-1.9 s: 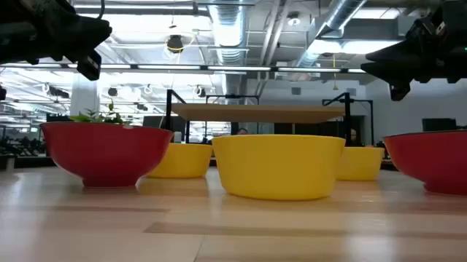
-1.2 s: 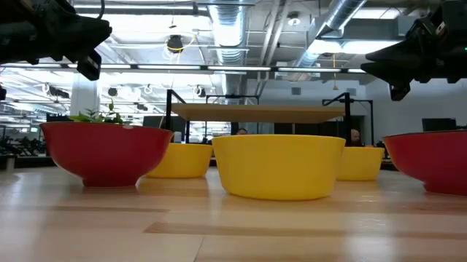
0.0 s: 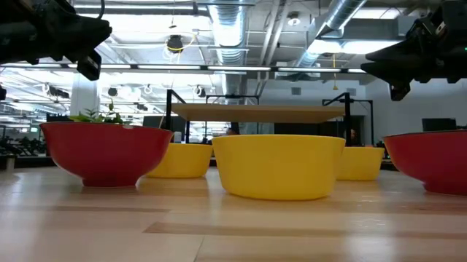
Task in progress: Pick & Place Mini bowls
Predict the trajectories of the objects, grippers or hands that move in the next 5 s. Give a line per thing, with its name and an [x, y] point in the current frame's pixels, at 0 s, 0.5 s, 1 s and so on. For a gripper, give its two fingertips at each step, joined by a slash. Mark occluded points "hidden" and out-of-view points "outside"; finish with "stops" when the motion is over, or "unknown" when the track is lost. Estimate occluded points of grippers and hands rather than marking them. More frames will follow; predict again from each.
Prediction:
robot's left gripper: [111, 30]/[108, 26] [111, 30]/[108, 25] [109, 11]/[105, 6] [109, 10]/[105, 5] stops
robot's right gripper: [365, 59]/[361, 68] [367, 39]/[362, 51] [367, 29]/[362, 42] outside/[373, 12] outside [418, 17]/[417, 32] outside outside outside outside outside

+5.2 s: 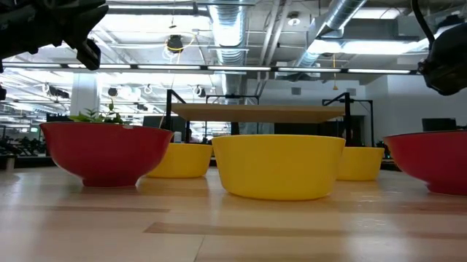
red bowl with floral interior: [455, 162] [441, 143] [428, 124] [414, 106] [299, 23] [253, 23] [246, 2] [238, 0] [234, 0] stops
robot's left gripper: [108, 7]/[104, 2] [108, 7]/[104, 2] [108, 7]/[104, 2] outside outside outside outside [203, 3]/[206, 1] [200, 2]/outside outside outside
robot's right gripper: outside outside outside [432, 86]/[432, 86] [311, 28]/[311, 28] [274, 20]/[274, 20] outside outside outside outside outside

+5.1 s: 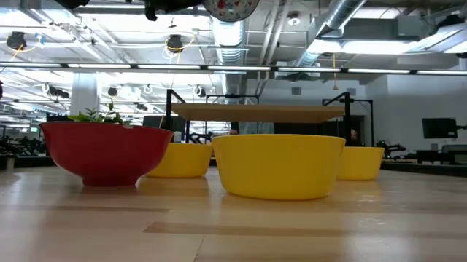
red bowl with floral interior: [231, 0] [231, 0] [231, 0] [230, 0] [226, 0] [224, 0] [223, 0] [221, 31] [217, 20] [217, 26] [224, 54]
robot's left gripper: outside outside [208, 3]/[208, 3] [209, 0]/outside [209, 0]/outside [207, 2]/[207, 2] [207, 5]/[207, 5] [204, 38]/[204, 38] [203, 28]/[203, 28] [211, 24]/[211, 24] [208, 58]/[208, 58]
robot's right gripper: outside outside outside outside outside outside outside outside [293, 9]/[304, 6] [316, 22]/[325, 17] outside

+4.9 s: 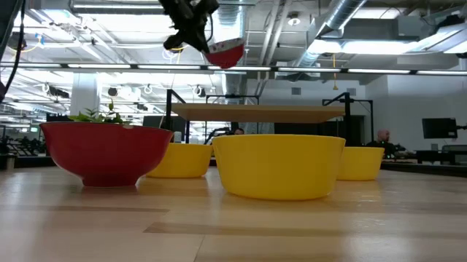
red bowl with floral interior: [224, 52] [222, 60] [217, 71] [217, 80] [216, 88] [214, 89] [215, 92] [216, 94] stops
robot's left gripper: [209, 54]/[209, 54] [205, 60]/[205, 60] [200, 69]/[200, 69] [200, 77]/[200, 77] [199, 86]/[199, 86] [194, 85]/[194, 85] [199, 91]/[199, 91] [197, 92]/[197, 92] stops
robot's right gripper: outside outside [378, 26]/[379, 27] [351, 12]/[352, 13] [344, 10]/[344, 11] [337, 23]/[337, 23] [330, 27]/[330, 27] stops

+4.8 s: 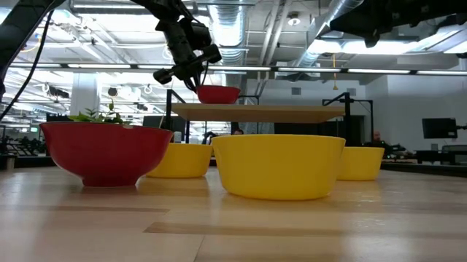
robot's left gripper: [197, 94]/[199, 94] [197, 95]/[199, 94] [198, 95]/[200, 94] [198, 95]/[201, 93] [196, 95]/[203, 91] [190, 44]/[197, 38] [136, 30]/[140, 21] [88, 105]/[92, 100] [87, 131]/[95, 125] [87, 137]/[96, 133] [91, 140]/[100, 136]
robot's right gripper: [330, 24]/[330, 25] [330, 25]/[330, 26] [331, 28]/[331, 29] [331, 28]/[331, 29] [331, 29]/[331, 30] [331, 29]/[331, 30] [332, 33]/[332, 34] [336, 28]/[336, 29] [348, 23]/[348, 24] [357, 17]/[356, 18] [357, 19]/[357, 20]

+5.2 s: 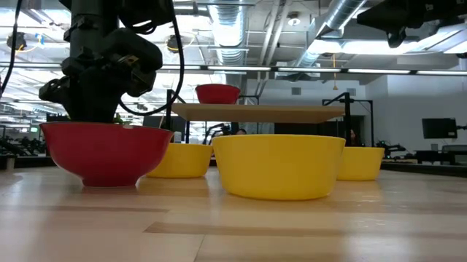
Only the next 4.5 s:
red bowl with chipped rim: [107, 153] [107, 153] [108, 138] [111, 99] hidden hidden hidden [209, 27] [213, 40] [221, 63]
robot's left gripper: [88, 143]/[98, 139] [91, 143]/[101, 138] [88, 148]/[95, 145] [76, 130]/[76, 130] outside outside outside [189, 21]/[189, 21] [206, 49]/[206, 49] [202, 62]/[202, 62]

